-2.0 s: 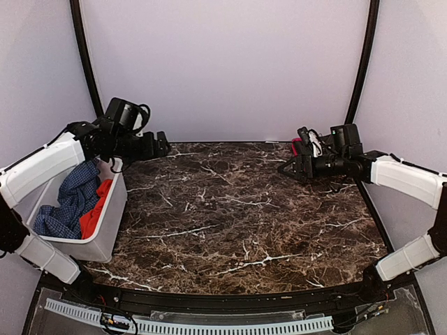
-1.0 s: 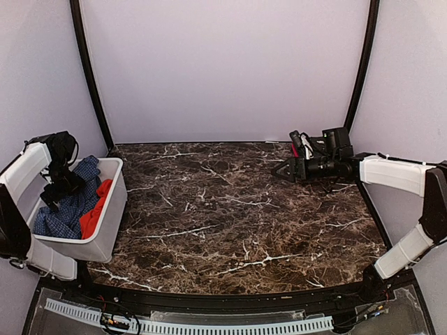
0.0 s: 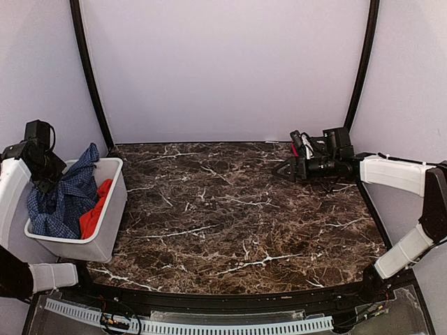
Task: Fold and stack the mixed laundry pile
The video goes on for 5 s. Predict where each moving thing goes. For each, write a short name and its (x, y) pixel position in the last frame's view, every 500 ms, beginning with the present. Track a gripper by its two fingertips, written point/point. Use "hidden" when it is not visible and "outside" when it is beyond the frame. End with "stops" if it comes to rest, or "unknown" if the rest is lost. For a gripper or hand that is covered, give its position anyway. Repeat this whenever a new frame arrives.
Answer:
blue checked shirt: (66, 198) (70, 154) (128, 107) (227, 151) (249, 193) (249, 193) (249, 194) (249, 193) (249, 193) (249, 193) (253, 191)
robot's left gripper: (56, 179)/(56, 178) (54, 107)/(55, 106) (123, 30)/(124, 29) (231, 102)/(245, 100) (182, 178)/(202, 176) (211, 193)/(221, 190) (264, 168)/(264, 168) (206, 171)/(217, 166) (192, 183)/(204, 177) (201, 207)/(216, 204) (208, 210)/(215, 208)
robot's right gripper: (273, 172)/(284, 171) (274, 166)/(286, 165) (278, 162)/(290, 161) (298, 149)/(312, 149) (283, 169)/(297, 168) (261, 176)/(276, 172) (277, 158)/(296, 149) (266, 182)/(280, 169) (241, 213)/(254, 199) (249, 210)/(251, 209) (252, 165)/(252, 164)

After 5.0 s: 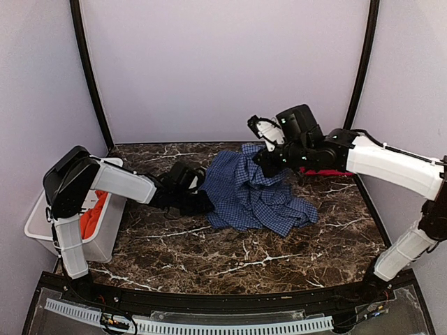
blue checked shirt: (254, 191) (274, 176) (309, 178) (313, 172) (308, 164) (302, 157) (257, 132) (246, 158) (252, 225) (251, 227) (251, 222)
robot's left gripper: (208, 210)/(214, 208) (190, 143)/(190, 143) (178, 142)/(197, 146) (228, 227)/(245, 252) (232, 215)/(246, 235) (228, 193)/(228, 193) (130, 80)/(131, 80) (145, 71)/(145, 71) (195, 160)/(203, 162) (186, 203)/(203, 209) (162, 263)/(180, 266)
robot's right gripper: (255, 160)/(255, 160) (303, 86)/(304, 86) (338, 77)/(338, 77) (317, 77)/(317, 77) (321, 74)/(321, 74) (329, 69)/(329, 69) (295, 31)/(295, 31) (344, 90)/(344, 90) (324, 185)/(324, 185) stops

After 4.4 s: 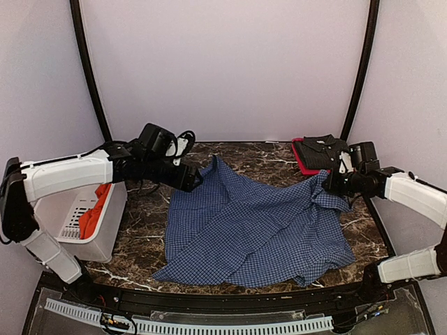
blue checked shirt: (251, 228) (251, 223) (251, 218) (251, 213) (250, 217) (249, 221) stops
white laundry basket: (78, 209) (78, 209) (78, 209) (78, 209) (80, 204) (83, 199) stops
orange garment: (94, 211) (94, 211) (94, 211) (94, 211) (96, 205) (98, 200) (98, 199) (98, 199) hidden hidden hidden
robot's left gripper: (184, 177)/(203, 182) (161, 253)/(180, 257) (179, 268)/(180, 268) (229, 102)/(229, 102) (213, 113)/(226, 111) (187, 123)/(205, 124) (185, 164)/(200, 168) (187, 173)/(202, 178) (191, 173)/(203, 178) (188, 176)/(201, 181) (188, 176)/(201, 181)
robot's right gripper: (323, 184)/(323, 184) (323, 185)/(323, 185) (322, 185)/(322, 185) (319, 183)/(319, 183) (305, 179)/(306, 179) (308, 174)/(317, 178) (297, 156)/(310, 159) (266, 177)/(277, 177) (269, 178)/(272, 178) (267, 179)/(279, 180) (267, 187)/(274, 189)

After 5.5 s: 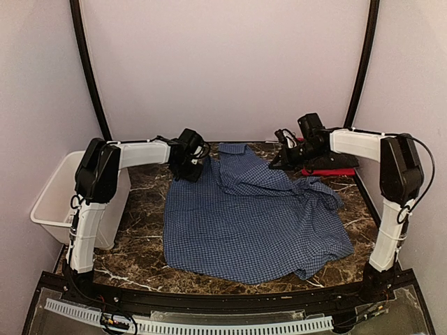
blue checked shirt: (250, 219) (253, 213) (238, 200) (235, 203) (235, 203) (235, 203) (236, 196) stops
robot's left gripper: (193, 177)/(194, 177) (174, 150)/(174, 150) (160, 134)/(161, 134) (156, 132)/(171, 138) (173, 163)/(192, 173) (165, 221)/(180, 224) (171, 193)/(184, 194) (158, 196)/(175, 194) (155, 233)/(173, 227) (151, 236)/(168, 229) (158, 226)/(170, 221)
robot's right gripper: (269, 167)/(269, 167) (286, 142)/(286, 142) (294, 129)/(294, 129) (284, 125)/(299, 124) (279, 164)/(291, 163) (278, 224)/(288, 224) (277, 198)/(285, 200) (281, 198)/(291, 198) (289, 247)/(304, 245) (294, 245)/(298, 244) (299, 235)/(299, 235)

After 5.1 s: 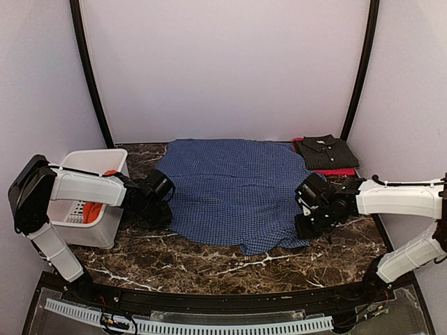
blue checked shirt: (237, 194) (235, 197) (233, 196) (231, 193) (231, 192) (232, 191) (230, 188) (232, 186) (236, 181) stops
robot's left gripper: (160, 226)/(168, 222) (153, 227)/(153, 226) (157, 209)/(162, 207) (150, 216)/(168, 214) (143, 245)/(161, 242) (158, 209)/(158, 209) (150, 214)/(168, 212) (148, 240)/(168, 239) (162, 215)/(162, 215) (158, 193)/(165, 192) (147, 189)/(162, 184)
robot's right gripper: (300, 234)/(300, 234) (306, 239)/(307, 239) (304, 214)/(304, 214) (299, 211)/(299, 211) (299, 209)/(299, 209) (300, 190)/(300, 190) (299, 196)/(299, 196) (298, 195)/(298, 195) (298, 184)/(298, 184) (293, 183)/(293, 183) (289, 172)/(300, 172)

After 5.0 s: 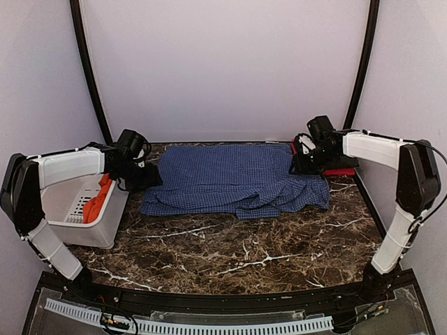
robot's left gripper: (147, 189)/(162, 184) (150, 203)/(165, 196) (151, 202)/(167, 196) (153, 200)/(168, 193) (152, 205)/(165, 198) (162, 188)/(174, 181) (151, 184)/(164, 177) (155, 204)/(168, 197) (161, 174)/(173, 166) (156, 192)/(168, 183) (177, 193)/(190, 182)
robot's right gripper: (289, 172)/(300, 172) (291, 199)/(299, 201) (286, 197)/(295, 200) (284, 187)/(291, 191) (286, 185)/(286, 185) (288, 181)/(288, 181) (289, 178)/(289, 178) (289, 176)/(289, 176) (290, 168)/(290, 168) stops

